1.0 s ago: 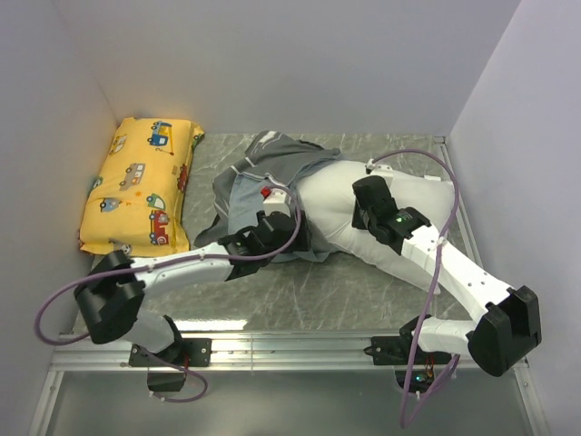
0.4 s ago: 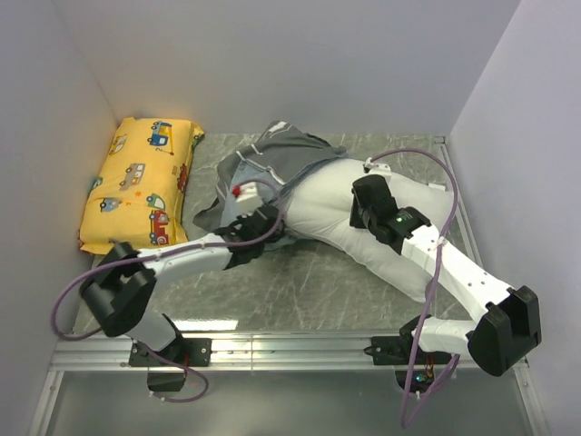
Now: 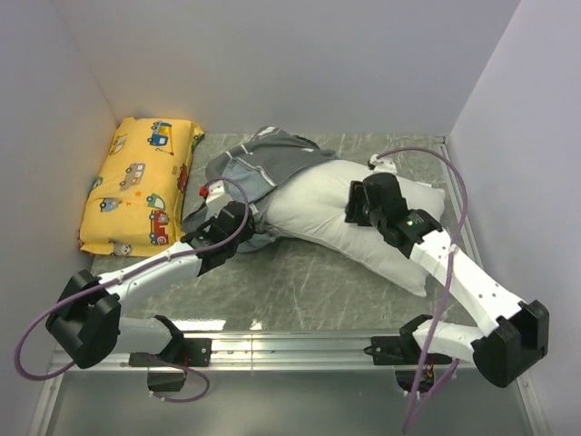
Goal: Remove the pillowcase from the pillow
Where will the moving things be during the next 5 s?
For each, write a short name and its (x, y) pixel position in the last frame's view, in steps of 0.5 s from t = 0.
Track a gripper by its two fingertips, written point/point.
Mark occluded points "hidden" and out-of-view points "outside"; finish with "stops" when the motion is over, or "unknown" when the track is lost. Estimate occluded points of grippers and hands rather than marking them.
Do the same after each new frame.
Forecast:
white pillow: (345, 212) (340, 214) (339, 214) (336, 228) (324, 224) (329, 223) (331, 226) (330, 231) (347, 234) (350, 223) (359, 212)
grey-blue pillowcase: (254, 182) (246, 180) (243, 181) (245, 215) (252, 221) (261, 196) (259, 186) (253, 181) (266, 187) (255, 193) (261, 203)
robot's left gripper: (248, 223)/(248, 223) (243, 221)/(243, 221) (242, 219)/(242, 219) (248, 177)/(248, 177) (252, 175)/(257, 173) (264, 181)/(293, 181) (267, 201)/(267, 201) (222, 201)/(222, 201) (252, 209)/(252, 209) (243, 199)/(243, 199) (230, 195)/(230, 195)
robot's right gripper: (346, 209)/(363, 210) (296, 246)/(324, 229) (317, 235)/(317, 235) (337, 190)/(337, 190) (335, 188)/(335, 188) (340, 183)/(340, 183) (343, 189)/(343, 189) (344, 189)/(351, 190) (287, 208)/(316, 198) (310, 211)/(310, 211) (352, 202)/(352, 202)

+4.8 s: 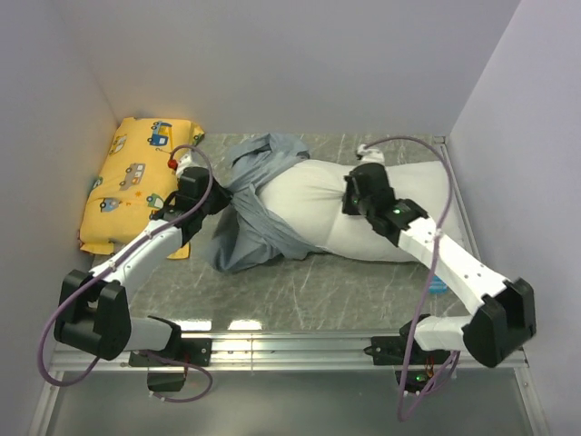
white pillow: (357, 210) (362, 213) (367, 216) (366, 217) (367, 219) (367, 219) (366, 222) (369, 226) (372, 229) (372, 229) (368, 220)
grey-blue pillowcase: (259, 203) (264, 203) (270, 203) (269, 196) (261, 193) (255, 196) (253, 197) (250, 207) (246, 216) (242, 221) (247, 229)
robot's left gripper: (229, 193)/(229, 193) (225, 200)/(238, 192) (253, 229)/(277, 224) (253, 238)/(253, 238) (212, 231)/(212, 231) (214, 238)/(214, 238) (216, 229)/(217, 228) (224, 187)/(248, 178) (270, 193)/(287, 191) (250, 167)/(250, 167) (249, 203)/(254, 201)
robot's right gripper: (346, 199)/(346, 199) (353, 204)/(353, 204) (351, 203)/(351, 203) (351, 202)/(351, 202) (363, 199)/(363, 199) (308, 216)/(336, 206) (293, 224)/(294, 223) (299, 233)/(299, 233) (299, 234)/(299, 234) (313, 237)/(313, 237) (335, 189)/(335, 189)

